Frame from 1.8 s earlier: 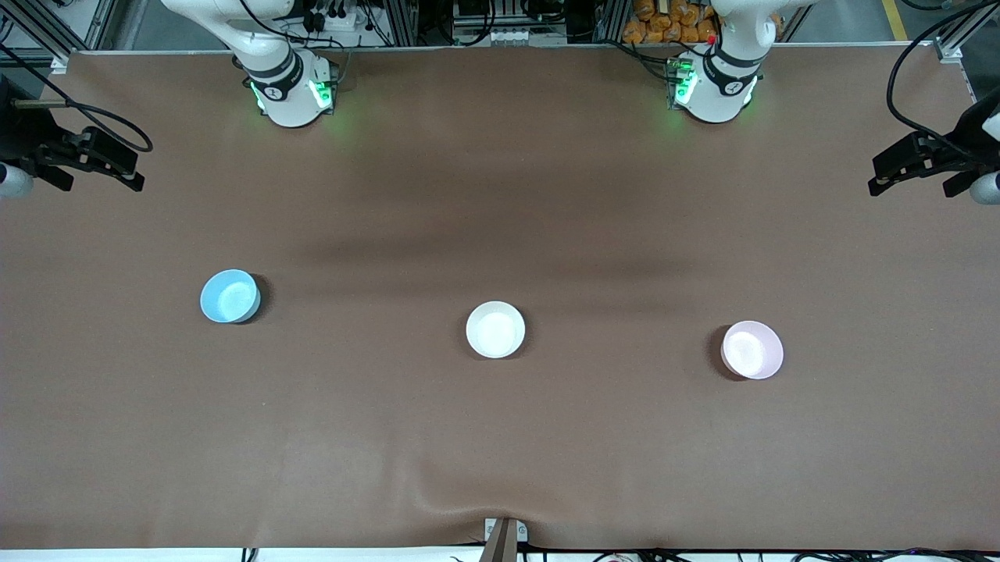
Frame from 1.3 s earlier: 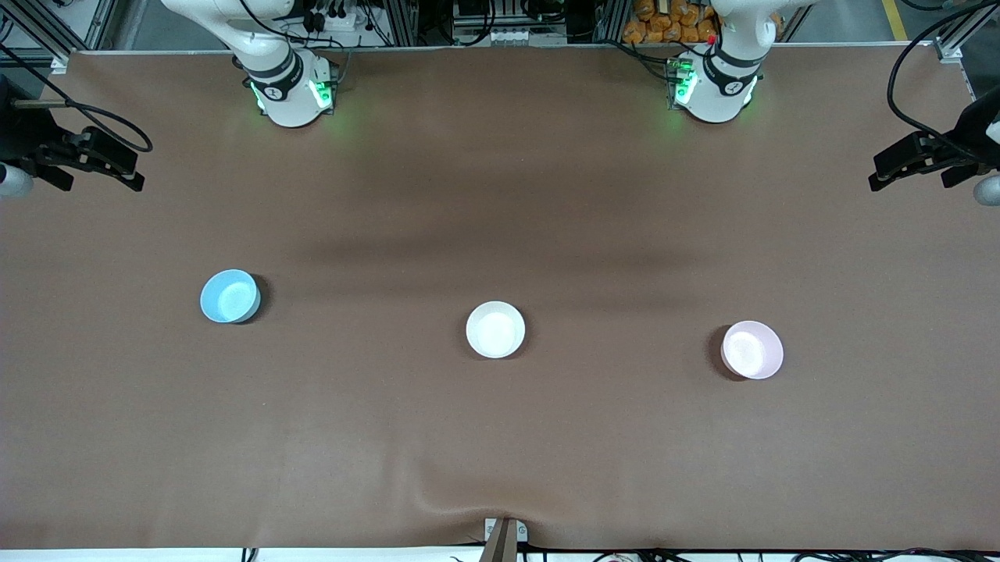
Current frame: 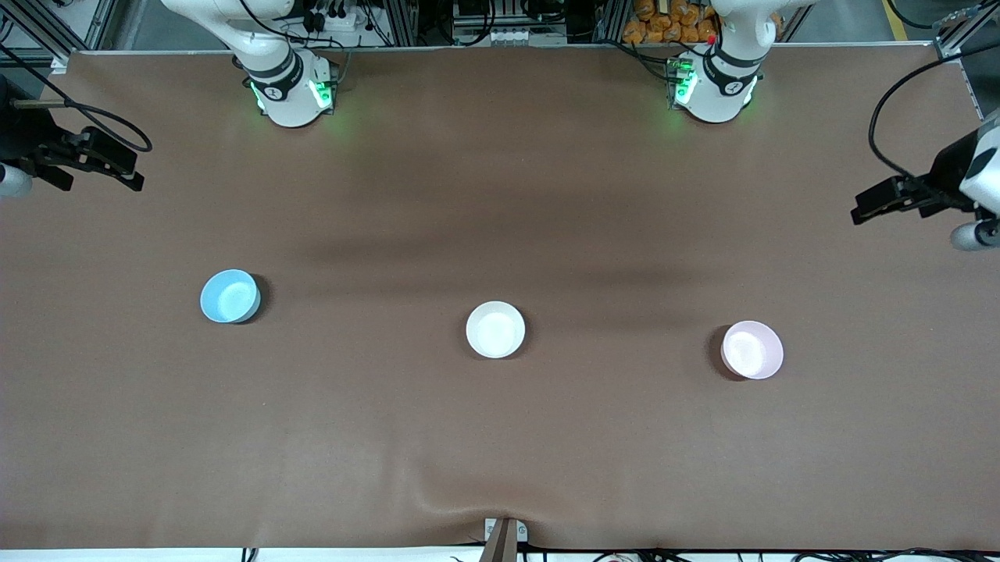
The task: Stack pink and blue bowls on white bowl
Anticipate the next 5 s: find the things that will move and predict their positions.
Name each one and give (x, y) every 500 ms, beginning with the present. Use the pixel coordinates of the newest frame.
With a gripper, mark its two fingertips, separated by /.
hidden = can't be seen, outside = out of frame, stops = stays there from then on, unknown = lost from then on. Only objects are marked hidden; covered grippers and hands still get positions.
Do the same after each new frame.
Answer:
pink bowl: (752, 350) (752, 350) (752, 350) (752, 350) (752, 350) (753, 353) (755, 357) (748, 357) (701, 346) (641, 334) (578, 322)
robot's left gripper: (857, 219)/(917, 211) (823, 260)/(877, 254) (792, 317)/(837, 310) (767, 346)/(803, 339) (769, 347)/(792, 342) (770, 350)/(787, 346) (775, 355)/(776, 355) (771, 358)/(773, 358) (724, 346)/(725, 346) (672, 338)/(674, 338) (593, 312)/(595, 312)

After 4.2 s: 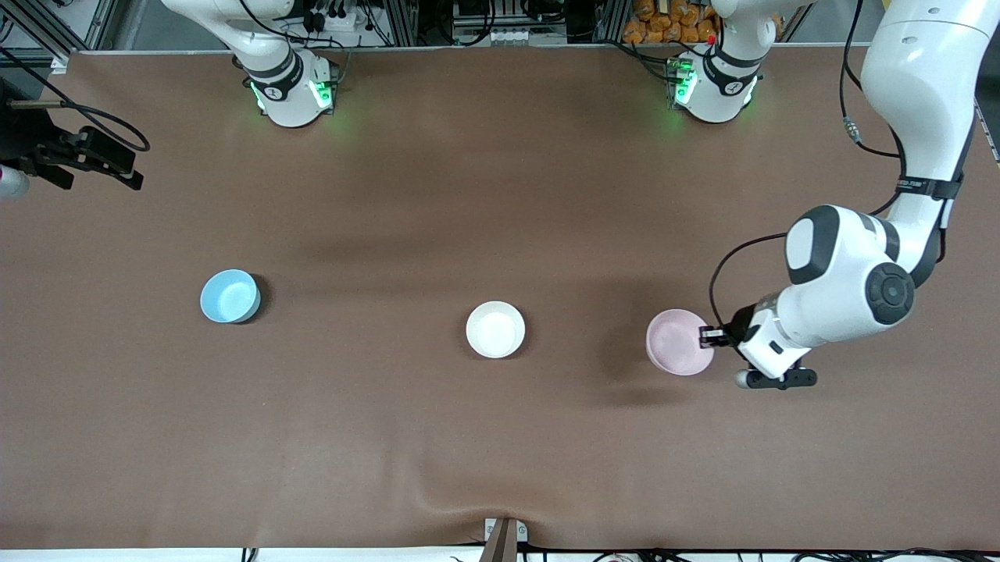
pink bowl: (680, 342) (616, 330) (553, 317) (505, 323) (495, 330) stops
blue bowl: (230, 297) (230, 297) (230, 297) (230, 297) (230, 297) (230, 297) (230, 297) (230, 297) (230, 297) (230, 297) (250, 299)
robot's left gripper: (704, 343)/(705, 343) (646, 332)/(647, 332) (571, 305)/(572, 305) (530, 317)/(532, 317) (518, 323)/(519, 323) (515, 323)/(518, 322) (507, 337)/(537, 327) (671, 313)/(722, 293) (850, 261)/(911, 244) (888, 228)/(954, 215) (892, 195)/(964, 187)
robot's right gripper: (74, 183)/(138, 183) (76, 182)/(139, 182) (76, 184)/(139, 185) (81, 197)/(143, 198) (74, 240)/(131, 241) (121, 273)/(171, 273) (168, 286)/(211, 287) (154, 292)/(193, 288) (188, 296)/(210, 295) (200, 296)/(205, 296) (205, 292)/(205, 292)

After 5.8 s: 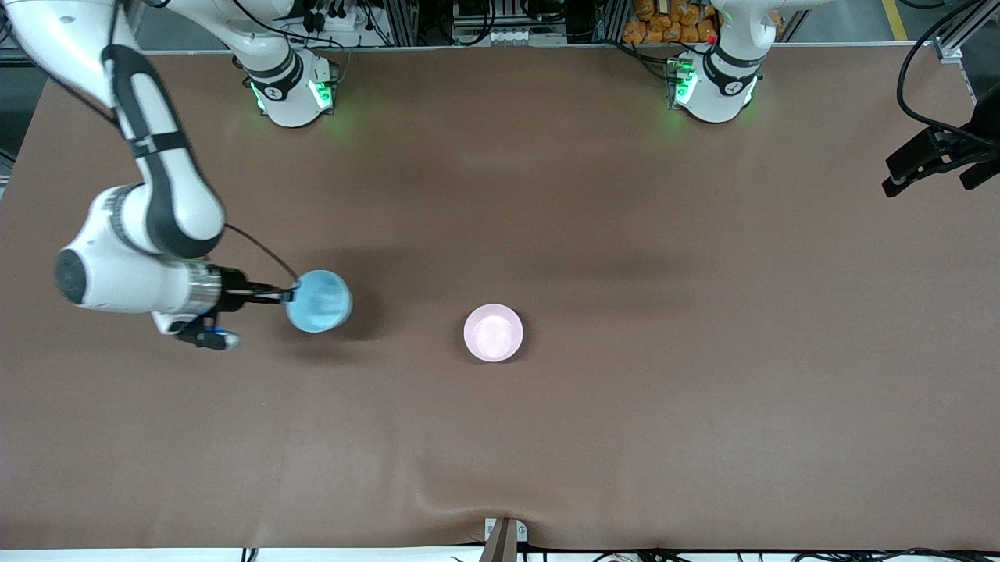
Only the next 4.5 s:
blue bowl: (319, 301) (403, 304) (472, 309) (482, 319) (489, 323) (492, 330) stops
robot's left gripper: (889, 191)/(960, 183) (887, 191)/(958, 183) (877, 190)/(947, 183) stops
robot's right gripper: (289, 295)/(290, 295) (387, 290)/(388, 290) (451, 294)/(452, 294) (459, 305)/(459, 305) (466, 307)/(467, 307) (465, 308)/(471, 313) (450, 305)/(480, 329) (362, 329)/(399, 356) (230, 311)/(276, 322) (117, 230)/(178, 240)

